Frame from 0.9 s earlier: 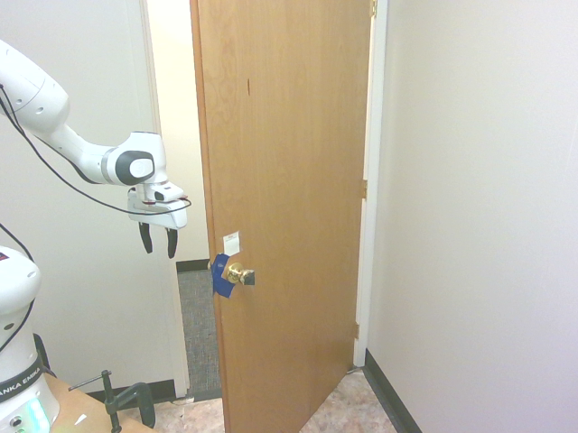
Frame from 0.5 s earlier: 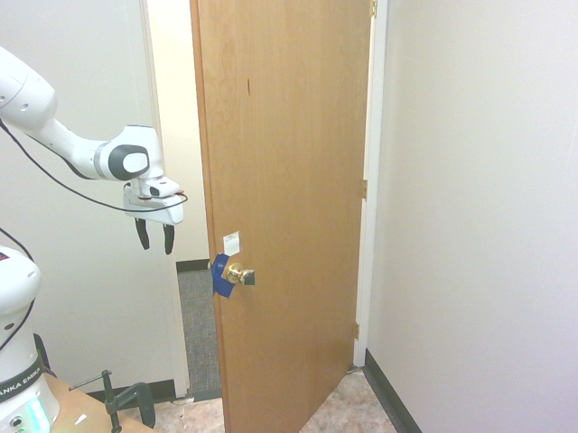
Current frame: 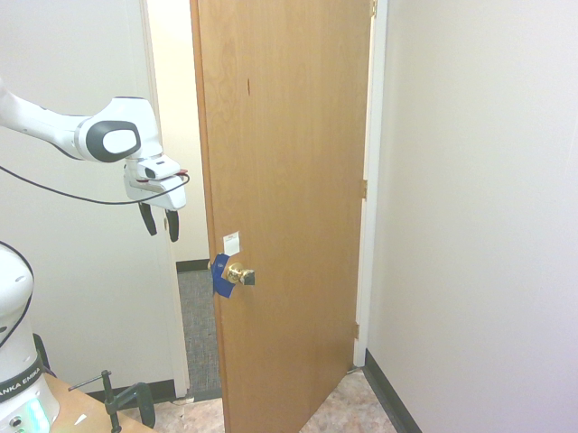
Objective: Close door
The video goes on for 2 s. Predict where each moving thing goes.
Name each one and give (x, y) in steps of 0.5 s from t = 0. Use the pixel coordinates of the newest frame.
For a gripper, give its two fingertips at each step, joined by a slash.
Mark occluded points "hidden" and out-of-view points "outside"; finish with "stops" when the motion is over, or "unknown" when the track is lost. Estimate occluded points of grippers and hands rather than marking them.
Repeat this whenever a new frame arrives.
wooden door: (285, 206) (280, 203) (274, 201) (269, 196) (264, 184)
robot gripper: (154, 235)/(174, 241) (174, 232)/(191, 241) (194, 229)/(207, 241) (201, 224)/(211, 239) (162, 216)/(175, 229)

